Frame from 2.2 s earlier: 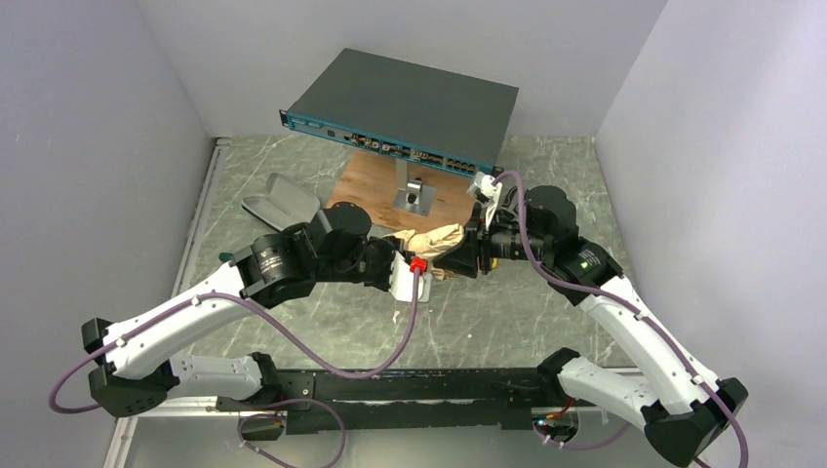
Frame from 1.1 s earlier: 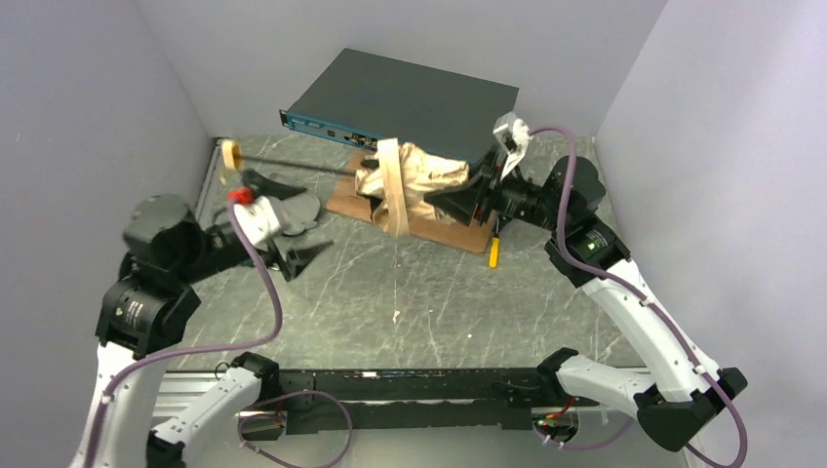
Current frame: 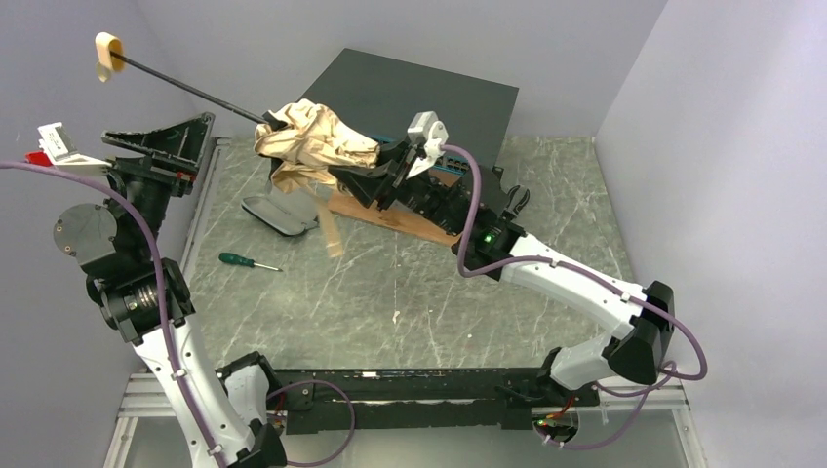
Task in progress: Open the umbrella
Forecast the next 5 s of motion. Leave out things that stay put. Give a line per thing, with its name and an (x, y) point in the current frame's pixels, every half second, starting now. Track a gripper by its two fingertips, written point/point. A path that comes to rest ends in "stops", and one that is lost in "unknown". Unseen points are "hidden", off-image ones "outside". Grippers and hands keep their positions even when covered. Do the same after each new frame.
beige umbrella with black lining: (300, 137) (279, 152) (268, 161) (250, 186) (247, 215) (274, 239) (295, 248) (324, 253) (326, 253) (325, 248) (322, 244)
robot's left gripper: (198, 132)/(203, 111) (209, 144)/(208, 121) (214, 128)/(214, 125) (211, 120)/(212, 120) (273, 197)/(273, 197) (283, 228)/(283, 229) (300, 228)/(301, 229) (314, 230)/(314, 231) (305, 220)/(315, 235) (292, 225)/(312, 259) (272, 240)/(293, 275)
robot's right gripper: (332, 163)/(340, 152) (315, 178)/(323, 165) (304, 180)/(312, 167) (340, 214)/(361, 171) (388, 218)/(409, 177) (394, 213)/(411, 167) (355, 207)/(368, 162) (304, 184)/(312, 156) (297, 165)/(297, 164) (303, 170)/(303, 170) (322, 145)/(322, 144)

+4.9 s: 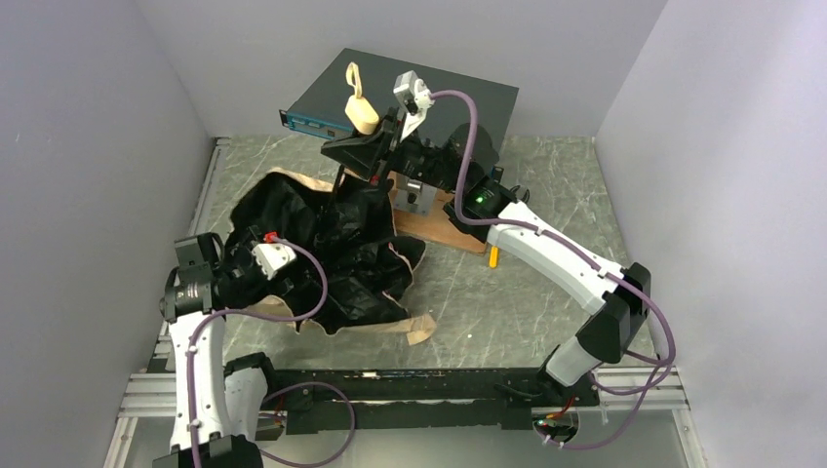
beige umbrella with black lining: (323, 243) (321, 246) (323, 251) (325, 253) (319, 258) (318, 244) (301, 258) (318, 254) (328, 249) (320, 250) (302, 234)
robot's left gripper: (268, 250)/(290, 284) (293, 213)/(308, 242) (318, 231)/(323, 242) (319, 233)/(323, 243) (304, 224)/(310, 236) (300, 232)/(315, 261) (278, 239)/(299, 272) (287, 205)/(305, 235) (306, 207)/(311, 216) (293, 213)/(300, 224) (280, 193)/(289, 205)
robot's right gripper: (322, 146)/(323, 145) (319, 152)/(319, 151) (316, 158)/(316, 157) (318, 159)/(318, 158) (314, 152)/(315, 152) (308, 131)/(308, 130) (310, 148)/(310, 147) (317, 136)/(317, 135) (312, 143)/(312, 142) (306, 147)/(306, 146) (302, 124)/(303, 124)

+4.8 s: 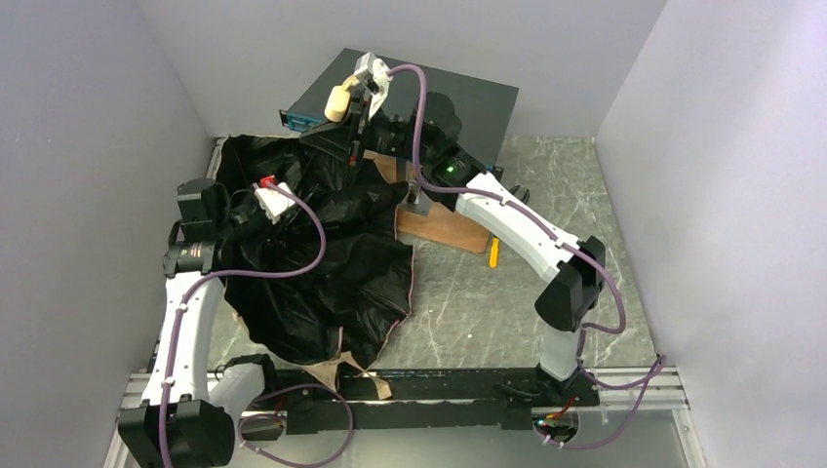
beige umbrella with black lining: (313, 243) (277, 214) (206, 181) (154, 158) (137, 156) (119, 155) (122, 165) (123, 159) (127, 148) (127, 133) (131, 164)
robot's left gripper: (285, 201)/(293, 211) (266, 178)/(271, 184) (218, 130)/(228, 140) (184, 116)/(185, 117) (120, 93)/(121, 94) (140, 78)/(140, 78) (142, 83)/(142, 84) (144, 78)/(144, 78) (147, 64)/(147, 70) (140, 37)/(139, 43) (137, 74)/(136, 91)
robot's right gripper: (303, 132)/(303, 131) (305, 105)/(305, 104) (318, 75)/(318, 74) (340, 100)/(343, 94) (386, 144)/(401, 104) (326, 163)/(333, 115) (321, 193)/(326, 169) (327, 181)/(327, 181) (336, 185)/(336, 185) (339, 181)/(340, 181) (340, 195)/(341, 195)

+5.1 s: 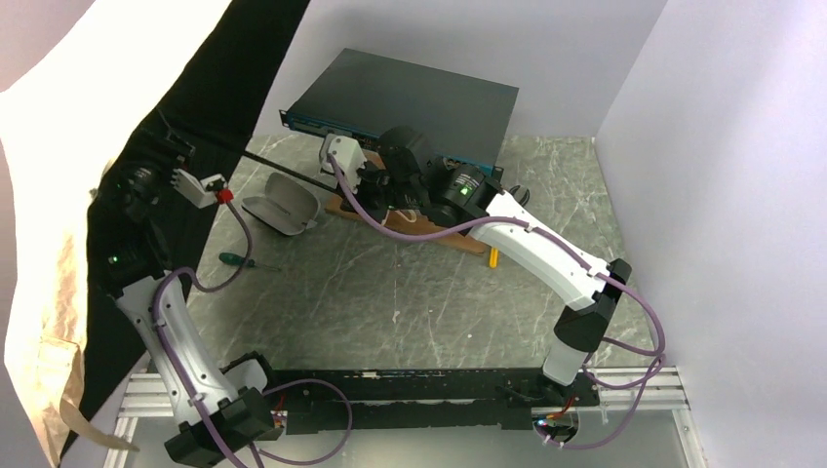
beige umbrella with black lining: (132, 175) (148, 191) (164, 199) (174, 204) (170, 206) (168, 191) (161, 182) (171, 191) (178, 196) stops
robot's left gripper: (142, 89)/(141, 109) (172, 134)/(172, 151) (179, 153)/(179, 160) (172, 145)/(172, 152) (170, 140)/(170, 147) (191, 146)/(192, 175) (189, 147)/(190, 172) (185, 128)/(187, 145) (184, 126)/(185, 146) (193, 149)/(193, 172) (196, 146)/(196, 167)
robot's right gripper: (342, 203)/(343, 203) (351, 222)/(351, 222) (346, 228)/(355, 191) (358, 255)/(362, 211) (347, 237)/(353, 215) (348, 232)/(348, 232) (340, 225)/(340, 224) (348, 239)/(349, 239) (357, 242)/(357, 242) stops

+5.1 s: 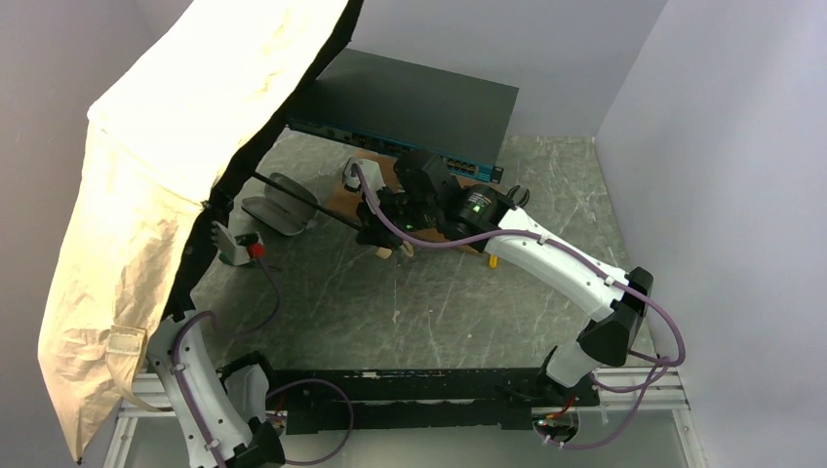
beige umbrella with black lining: (176, 197) (179, 197) (184, 201) (179, 203) (152, 205) (181, 191) (181, 191) (186, 194) (182, 194) stops
robot's left gripper: (205, 155)/(205, 177) (205, 157)/(205, 176) (190, 147)/(190, 163) (191, 151)/(190, 156) (191, 160)/(191, 166) (182, 129)/(182, 135) (178, 128)/(177, 140) (201, 156)/(200, 167) (200, 148)/(200, 149) (189, 143)/(189, 143) (188, 143)/(188, 143)

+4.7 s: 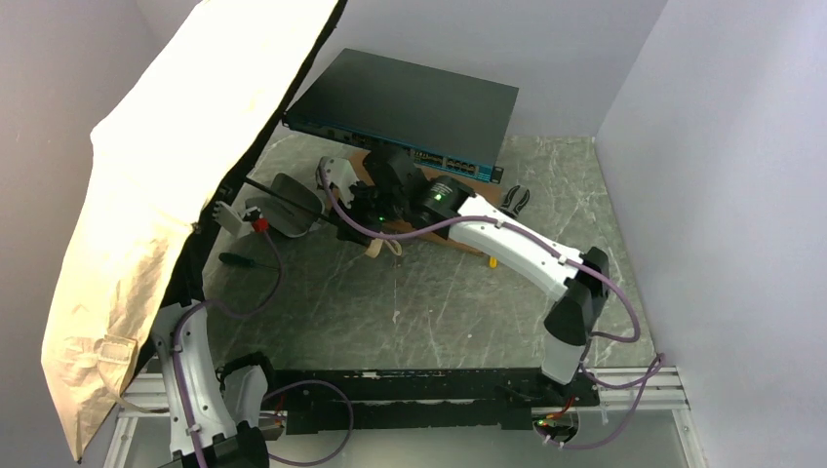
beige umbrella with black lining: (173, 197) (178, 191) (179, 182) (178, 175) (180, 170) (181, 163) (176, 159) (160, 169) (169, 155) (177, 149) (223, 169)
robot's left gripper: (189, 143)/(189, 143) (189, 142)/(188, 143) (187, 133)/(187, 135) (188, 131)/(188, 134) (186, 124)/(186, 128) (184, 115)/(184, 120) (180, 113)/(180, 119) (139, 89)/(138, 108) (153, 108)/(149, 138) (201, 158)/(198, 190) (235, 226)/(236, 264)
robot's right gripper: (338, 235)/(343, 220) (347, 242)/(348, 239) (347, 231)/(348, 230) (345, 227)/(346, 226) (346, 222)/(347, 221) (345, 217)/(345, 216) (342, 214)/(342, 213) (328, 210)/(329, 209) (322, 225)/(323, 224) (316, 217)/(317, 216) (322, 218)/(334, 201)

